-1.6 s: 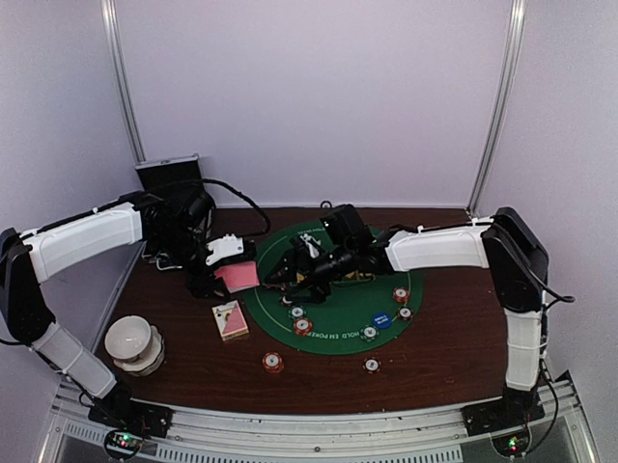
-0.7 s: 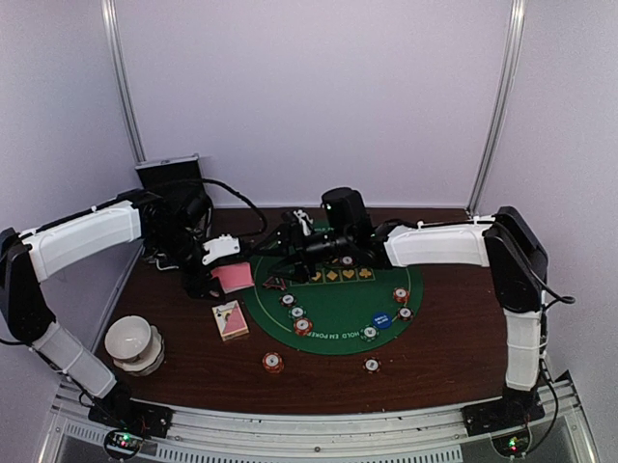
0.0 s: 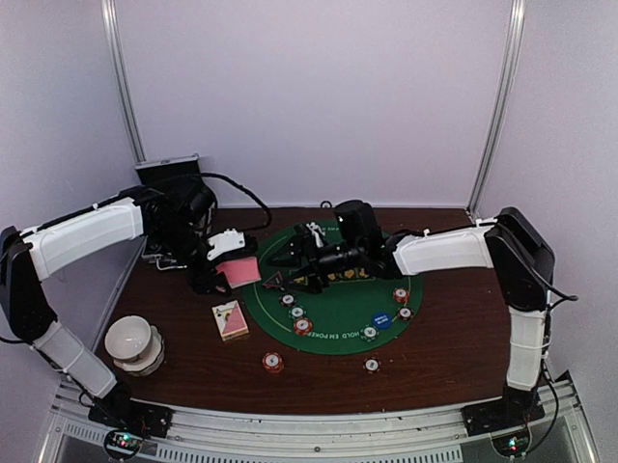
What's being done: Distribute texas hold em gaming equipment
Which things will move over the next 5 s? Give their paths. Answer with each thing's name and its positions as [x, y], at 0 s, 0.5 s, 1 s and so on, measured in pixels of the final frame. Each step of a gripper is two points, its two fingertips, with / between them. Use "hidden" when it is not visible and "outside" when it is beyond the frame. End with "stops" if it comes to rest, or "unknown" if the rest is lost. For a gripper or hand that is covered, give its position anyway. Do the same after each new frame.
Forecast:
deck of red-backed cards: [238, 273] [239, 272] [239, 271] [239, 272] [239, 273] [239, 275] [238, 277] [235, 280] [231, 282] stops
red-backed playing card: [238, 272] [239, 271] [239, 270] [239, 271] [240, 272] [240, 274] [242, 276] [244, 278] [262, 267] [272, 266] [267, 282]
robot's left gripper: [227, 272]/[230, 294] [229, 271]/[232, 293] [230, 270]/[233, 292] [235, 267]/[237, 295] [236, 269]/[238, 293] [234, 272]/[235, 295] [232, 273]/[233, 296] [230, 277]/[231, 300] [224, 280]/[225, 303] stops
robot's right gripper: [267, 264]/[280, 285] [247, 260]/[258, 279] [240, 269]/[242, 273] [238, 273]/[241, 278] [236, 271]/[238, 278] [240, 272]/[249, 286] [246, 271]/[253, 281] [252, 272]/[253, 274] [275, 260]/[275, 260] [276, 259]/[276, 259] [271, 272]/[281, 280]

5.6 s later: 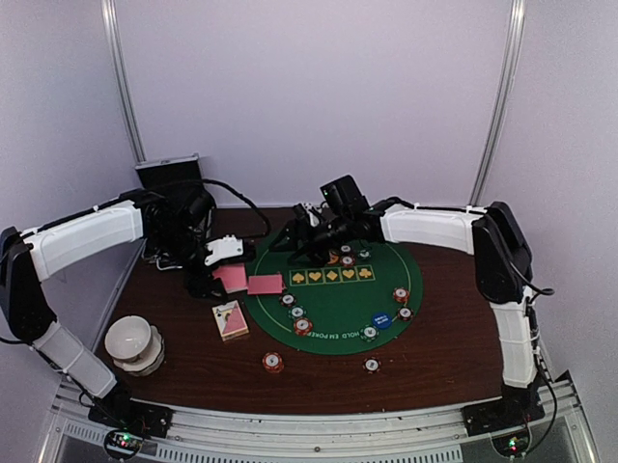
deck of red-backed cards: [229, 279] [233, 274] [234, 272] [235, 271] [237, 270] [238, 269] [238, 270] stops
red-backed playing card: [229, 278] [233, 273] [234, 271] [235, 270] [237, 269] [238, 268] [240, 268] [246, 266] [252, 263] [295, 236] [318, 232]
robot's left gripper: [224, 275]/[226, 298] [227, 271]/[229, 294] [228, 271]/[230, 294] [232, 266]/[234, 288] [231, 267]/[234, 289] [231, 267]/[234, 289] [231, 268]/[234, 290] [231, 268]/[233, 291] stops
robot's right gripper: [269, 251]/[287, 264] [246, 264]/[261, 280] [235, 267]/[249, 284] [226, 270]/[240, 287] [233, 272]/[243, 285] [235, 270]/[246, 285] [237, 270]/[245, 281] [248, 267]/[255, 277] [255, 266]/[257, 270] [288, 251]/[288, 251] [323, 223]/[323, 223]

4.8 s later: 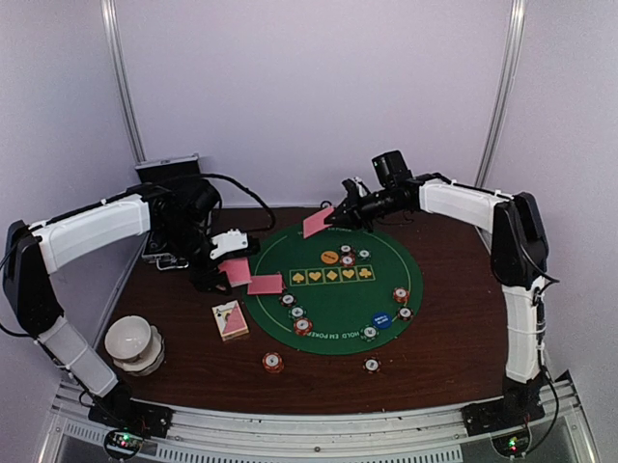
red-backed playing card: [319, 222] [318, 243] [322, 246] [323, 249] [323, 249] hidden hidden hidden hidden hidden hidden
red-backed playing card: [234, 271] [233, 271] [233, 271] [233, 272] [236, 267] [237, 265] [238, 262] [240, 261] [244, 261] [249, 259] [261, 259]
robot's right gripper: [325, 224]/[325, 224] [324, 244]/[324, 244] [325, 237]/[334, 242] [330, 215]/[349, 224] [281, 257]/[299, 272] [258, 250]/[271, 269] [242, 252]/[254, 271] [233, 260]/[246, 278] [247, 258]/[256, 271] [253, 257]/[260, 269] [265, 262]/[265, 262]

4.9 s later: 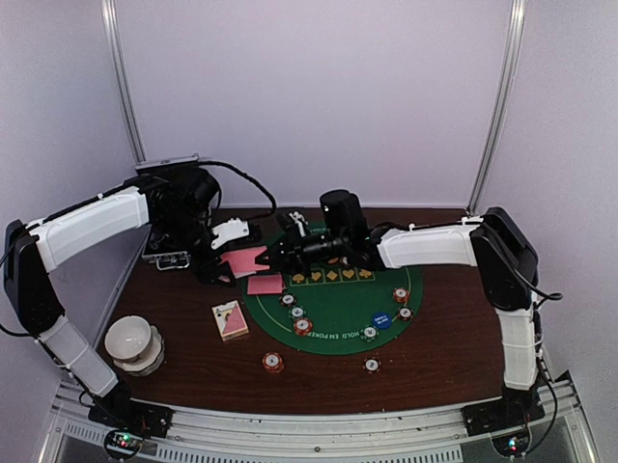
red-backed playing card: [249, 259] [309, 263] [348, 306] [351, 318] stops
red-backed playing card: hidden [241, 262] [241, 262] [241, 263] [241, 263] [241, 264] [241, 265] [243, 265] [251, 264] [252, 261] [271, 255]
robot's right gripper: [258, 261]/[259, 263] [322, 261]/[322, 261] [360, 303]/[360, 303] [369, 292]/[380, 294] [318, 277]/[339, 284] [258, 262]/[275, 278] [241, 262]/[257, 282] [241, 265]/[252, 280] [252, 263]/[260, 274] [257, 259]/[260, 263] [278, 257]/[278, 257]

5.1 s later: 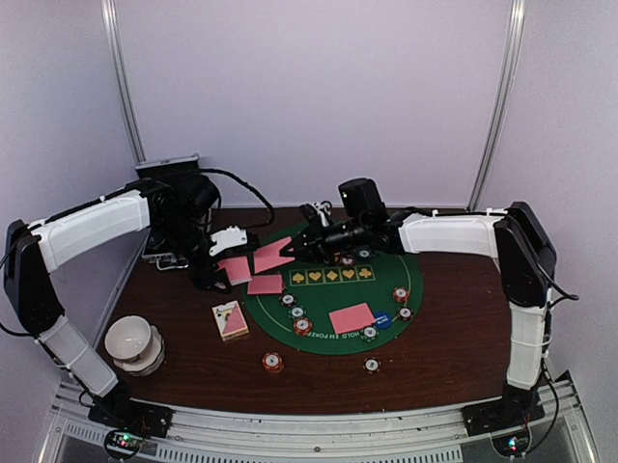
red-backed playing card: [274, 255] [274, 267] [265, 274] [261, 281] stops
robot's right gripper: [282, 255]/[282, 255] [280, 268]/[280, 268] [268, 271]/[270, 272] [278, 275]/[285, 278] [272, 250]/[296, 260] [258, 259]/[286, 271] [253, 269]/[277, 286] [252, 262]/[273, 281] [247, 258]/[265, 278] [231, 263]/[248, 283] [223, 266]/[238, 285]

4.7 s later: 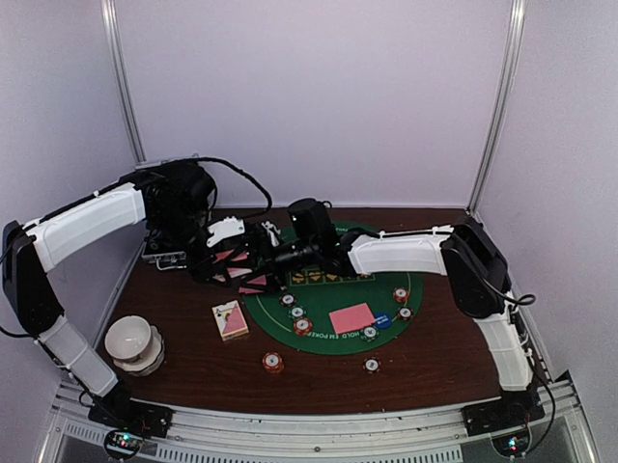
red-backed playing card: [233, 263] [234, 266] [238, 264] [239, 264] [242, 265] [269, 249] [315, 220] [321, 235] [323, 246] [323, 249] hidden
robot's left gripper: [226, 263]/[230, 285] [224, 267]/[228, 288] [225, 267]/[228, 289] [224, 268]/[227, 290] [224, 270]/[227, 291] [221, 273]/[224, 294] stops
robot's right gripper: [224, 265]/[240, 285] [234, 269]/[246, 285] [242, 265]/[252, 280] [250, 263]/[255, 270] [253, 264]/[253, 264] [278, 251]/[278, 251] [328, 218]/[328, 218] [330, 238]/[330, 238] [334, 237]/[347, 244] [324, 211]/[344, 222] [266, 258]/[284, 273]

